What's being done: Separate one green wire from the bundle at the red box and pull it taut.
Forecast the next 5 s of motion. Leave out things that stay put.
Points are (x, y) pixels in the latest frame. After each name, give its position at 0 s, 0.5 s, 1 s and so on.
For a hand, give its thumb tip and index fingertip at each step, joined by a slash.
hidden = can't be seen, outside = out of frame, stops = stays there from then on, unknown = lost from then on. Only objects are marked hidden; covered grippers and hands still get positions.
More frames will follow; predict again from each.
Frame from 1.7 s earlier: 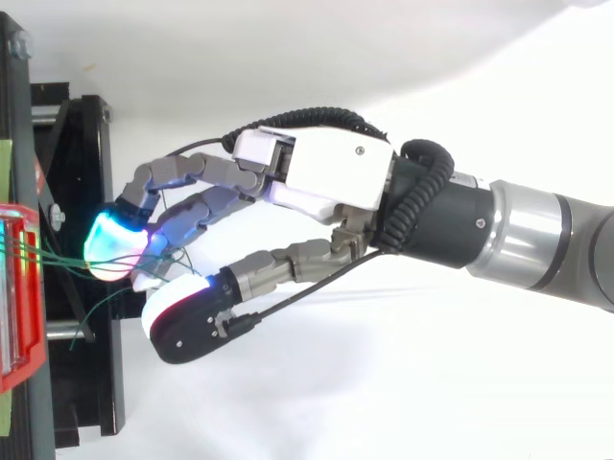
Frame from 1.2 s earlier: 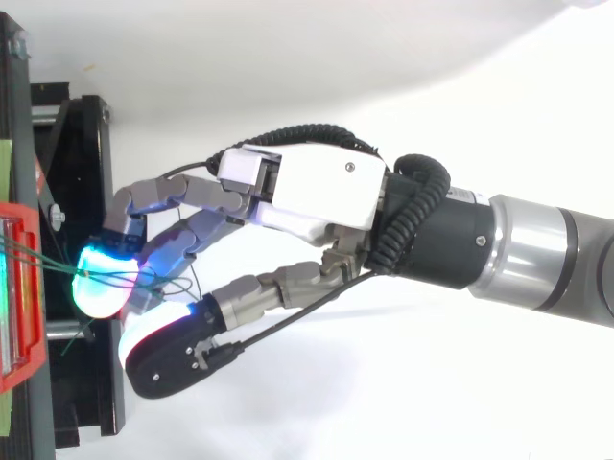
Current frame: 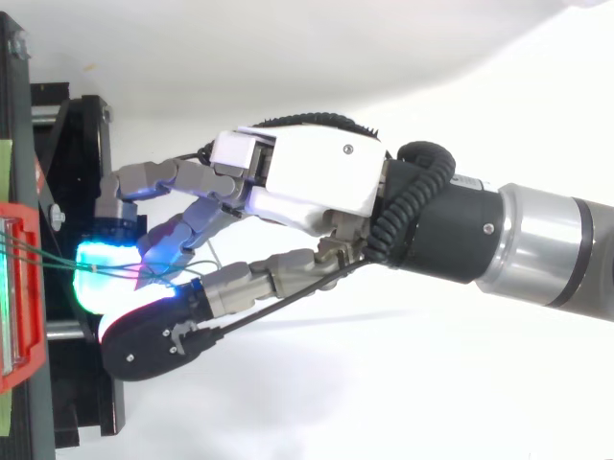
thin green wire: (119, 268) (126, 267) (133, 266) (145, 268) (155, 263) (163, 257) (168, 254) (170, 252) (169, 245) (167, 234) (168, 225)
thin green wire: (118, 266) (125, 265) (133, 263) (144, 266) (154, 260) (160, 256) (164, 257) (165, 255) (167, 248) (167, 238) (167, 229)
thin green wire: (115, 282) (124, 281) (133, 280) (142, 279) (152, 273) (158, 268) (160, 267) (162, 266) (164, 261) (166, 253) (163, 246)
five-fingered robot hand: (105, 351)/(104, 310) (104, 343)/(109, 312) (104, 336)/(114, 314) (101, 323)/(120, 315) (99, 312)/(125, 307) (111, 312)/(138, 302) (114, 306)/(143, 299) (105, 294)/(137, 295) (108, 307)/(129, 289) (110, 321)/(122, 284) (89, 283)/(127, 281)

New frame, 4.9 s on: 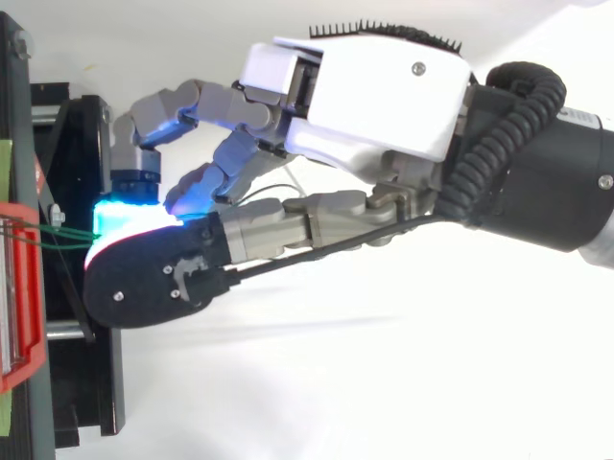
thin green wire: (167, 228) (173, 214) (180, 199) (182, 195) (182, 198) (184, 195) (186, 192) (185, 191) (185, 183) (186, 182) (187, 193)
thin green wire: (166, 232) (172, 218) (178, 204) (180, 200) (180, 202) (181, 203) (183, 205) (183, 205) (179, 197) (176, 196) (174, 199)
thin green wire: (162, 248) (167, 237) (171, 226) (173, 222) (173, 223) (174, 223) (177, 220) (176, 220) (173, 223) (174, 233) (178, 244)
five-fingered robot hand: (87, 287)/(125, 285) (95, 264)/(138, 269) (102, 240)/(152, 253) (107, 238)/(158, 248) (112, 252)/(160, 250) (113, 256)/(159, 249) (113, 257)/(156, 244) (108, 251)/(153, 240) (113, 247)/(153, 237) (141, 273)/(162, 234) (117, 230)/(166, 237)

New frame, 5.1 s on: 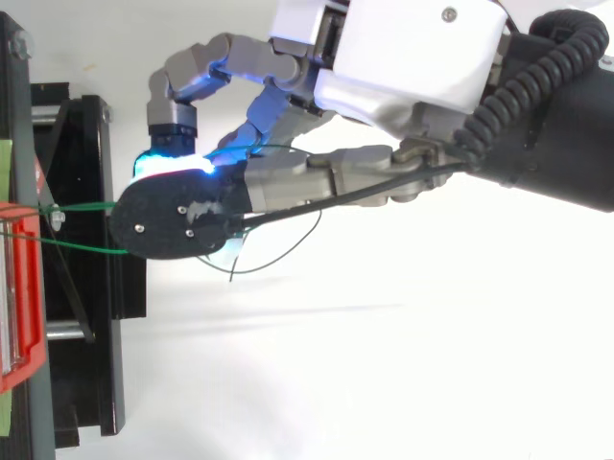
thin green wire: (187, 195) (190, 177) (190, 176) (192, 182) (192, 190) (193, 190) (196, 177) (190, 166) (187, 167) (187, 205) (193, 217)
thin green wire: (174, 199) (179, 201) (178, 199) (178, 201) (180, 224) (183, 227) (184, 205) (178, 194) (175, 195) (179, 208) (183, 224)
thin green wire: (179, 246) (177, 236) (175, 238) (175, 239) (176, 246) (177, 246) (178, 225) (171, 220) (165, 224) (171, 235) (178, 242)
five-fingered robot hand: (112, 221)/(167, 238) (132, 263)/(170, 239) (109, 220)/(163, 234) (125, 251)/(166, 234) (110, 222)/(164, 232) (115, 232)/(167, 230) (139, 175)/(189, 203) (127, 168)/(179, 195) (110, 180)/(166, 197) (129, 220)/(167, 201) (145, 228)/(183, 220)

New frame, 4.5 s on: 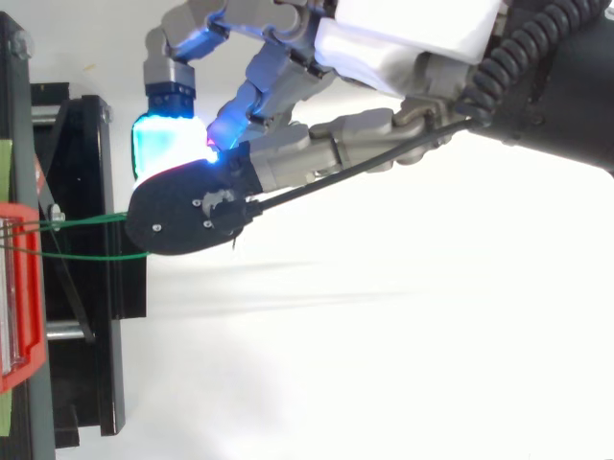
thin green wire: (187, 205) (193, 217) (197, 225) (199, 228) (200, 217) (201, 206) (202, 197) (203, 194) (203, 202) (204, 214) (208, 218)
thin green wire: (179, 208) (183, 224) (186, 234) (187, 237) (190, 234) (192, 231) (195, 233) (197, 241) (194, 236) (186, 224) (184, 222)
thin green wire: (171, 235) (178, 242) (182, 247) (182, 248) (185, 247) (188, 246) (191, 249) (192, 255) (191, 255) (188, 256) (188, 260)
five-fingered robot hand: (129, 220)/(167, 201) (145, 228)/(183, 220) (154, 241)/(191, 235) (153, 262)/(187, 244) (150, 265)/(184, 246) (148, 269)/(180, 248) (148, 281)/(177, 249) (154, 295)/(177, 246) (146, 272)/(177, 239) (125, 241)/(176, 233) (131, 249)/(180, 230)

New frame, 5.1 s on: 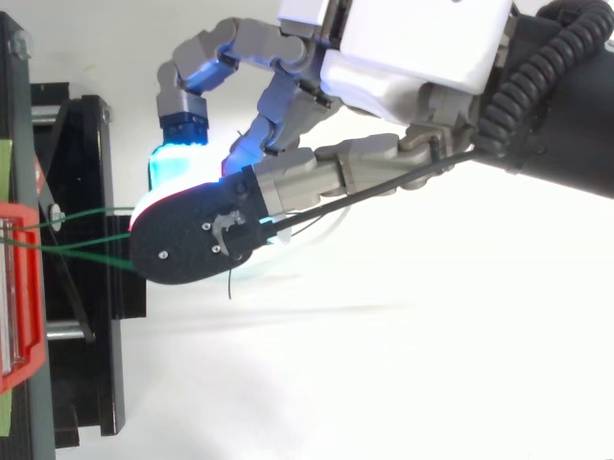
thin green wire: (209, 218) (225, 231) (203, 202) (209, 217) (209, 212) (209, 208) (215, 212) (226, 221) (236, 230) (231, 224) (226, 218)
thin green wire: (188, 261) (134, 296) (104, 283) (120, 291) (114, 287) (108, 283) (107, 283) (108, 285) (110, 287) (109, 284) (109, 281)
five-fingered robot hand: (132, 250)/(181, 229) (142, 267)/(185, 235) (157, 285)/(185, 239) (130, 254)/(183, 238) (132, 257)/(184, 239) (133, 260)/(184, 240) (132, 259)/(185, 241) (130, 255)/(185, 242) (128, 252)/(186, 242) (133, 247)/(192, 241) (138, 242)/(197, 239)

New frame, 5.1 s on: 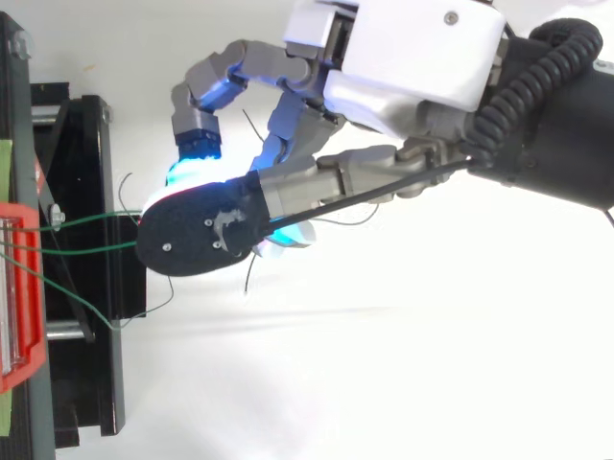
thin green wire: (224, 217) (217, 204) (213, 195) (224, 215) (216, 208) (216, 214) (214, 223) (210, 227) (198, 214) (191, 232) (180, 263)
thin green wire: (182, 221) (176, 217) (174, 214) (177, 217) (178, 221) (163, 230) (123, 254) (91, 273) stops
thin green wire: (108, 281) (104, 282) (106, 280) (105, 282) (105, 279) (103, 280) (101, 280) (99, 280) (96, 280) stops
five-fingered robot hand: (139, 241)/(199, 239) (120, 227)/(186, 228) (121, 223)/(185, 221) (121, 231)/(187, 228) (135, 249)/(192, 233) (142, 252)/(195, 233) (141, 251)/(188, 231) (142, 251)/(185, 229) (154, 253)/(194, 231) (166, 267)/(199, 251) (164, 292)/(193, 280)

